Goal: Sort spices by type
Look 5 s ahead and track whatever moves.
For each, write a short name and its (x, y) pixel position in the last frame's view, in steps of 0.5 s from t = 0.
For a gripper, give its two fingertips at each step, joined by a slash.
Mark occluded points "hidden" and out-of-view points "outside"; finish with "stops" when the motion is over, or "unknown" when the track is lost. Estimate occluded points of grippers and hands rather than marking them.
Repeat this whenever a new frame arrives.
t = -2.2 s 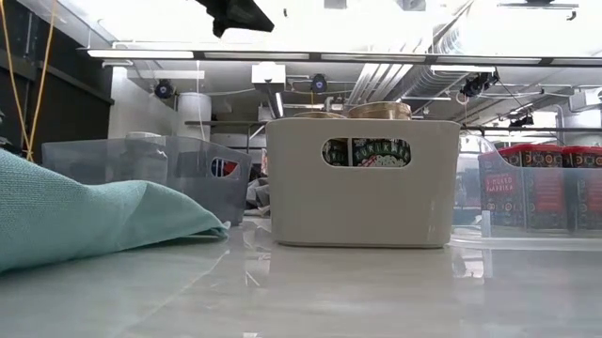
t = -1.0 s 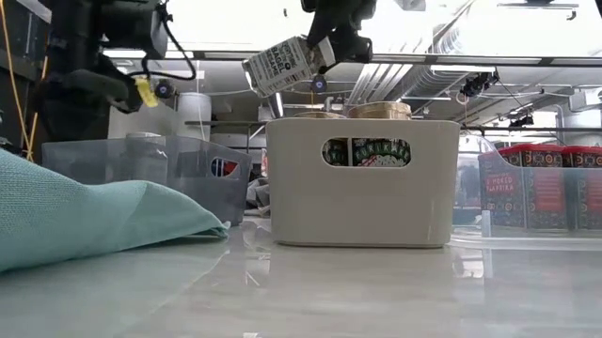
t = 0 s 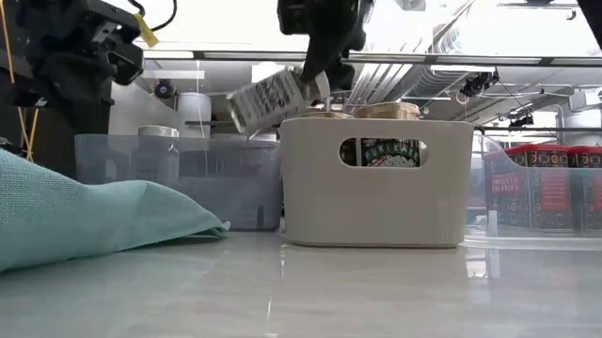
white-capped bagel seasoning jar: (277, 99) (264, 114) (250, 129) (243, 138) (250, 144) (257, 162) (258, 177) (258, 177) (258, 177) (248, 177) (226, 177)
robot's left gripper: (91, 134)/(91, 134) (136, 88)/(136, 88) (154, 51)/(154, 51) (196, 82)/(196, 82) (224, 129)/(224, 129) (241, 149)/(241, 149) (231, 132)/(231, 132) outside (148, 25)/(148, 25) (118, 77)/(118, 77) (90, 151)/(90, 151)
robot's right gripper: (307, 79)/(310, 101) (287, 56)/(296, 85) (277, 109)/(287, 130) (269, 110)/(280, 132) (270, 110)/(281, 132) (270, 115)/(281, 138) (267, 104)/(276, 128) (282, 94)/(282, 95) (297, 139)/(297, 139) (281, 142)/(281, 142) (252, 149)/(252, 149)

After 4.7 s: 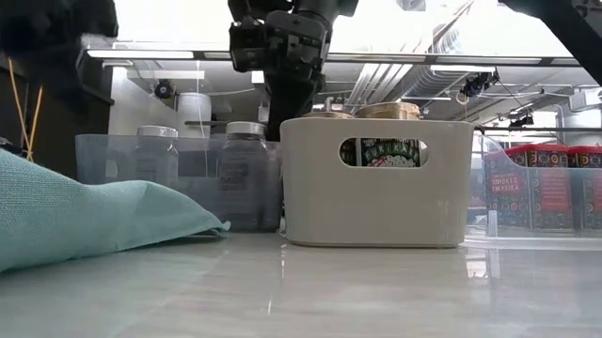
white-capped bagel seasoning jar: (245, 177) (213, 177) (195, 177) (188, 176) (191, 177) (198, 179) stops
translucent gray bin: (181, 183) (181, 183) (182, 181) (184, 178) (188, 179) (192, 183) stops
robot's left gripper: (92, 113)/(92, 113) (90, 168)/(90, 168) (99, 166)/(99, 166) (102, 163)/(102, 163) (124, 158)/(124, 158) (98, 176)/(98, 176) (121, 118)/(121, 118) (192, 5)/(192, 5) (177, 46)/(177, 46) (164, 53)/(164, 53) (162, 75)/(162, 75)
robot's right gripper: (272, 142)/(272, 142) (235, 150)/(235, 150) (211, 157)/(211, 157) (217, 165)/(217, 165) (219, 166)/(219, 166) (228, 164)/(228, 164) (274, 130)/(274, 130) (312, 82)/(312, 82) (372, 49)/(372, 49) (409, 24)/(409, 24) (443, 63)/(443, 63)

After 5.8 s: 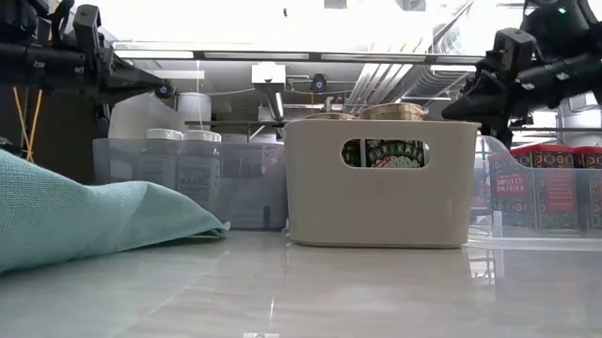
robot's left gripper: (162, 84)/(162, 84) (162, 88)/(162, 88) (162, 89)/(162, 89) (160, 85)/(160, 85) (161, 87)/(161, 87) (161, 87)/(161, 87) (159, 84)/(159, 84) (159, 84)/(159, 84) (150, 75)/(150, 75) stops
robot's right gripper: (441, 115)/(441, 115) (447, 112)/(447, 112) (451, 121)/(451, 121) (472, 123)/(472, 123) (465, 120)/(465, 120) (477, 88)/(477, 88) (477, 70)/(477, 70) (476, 86)/(476, 86) stops

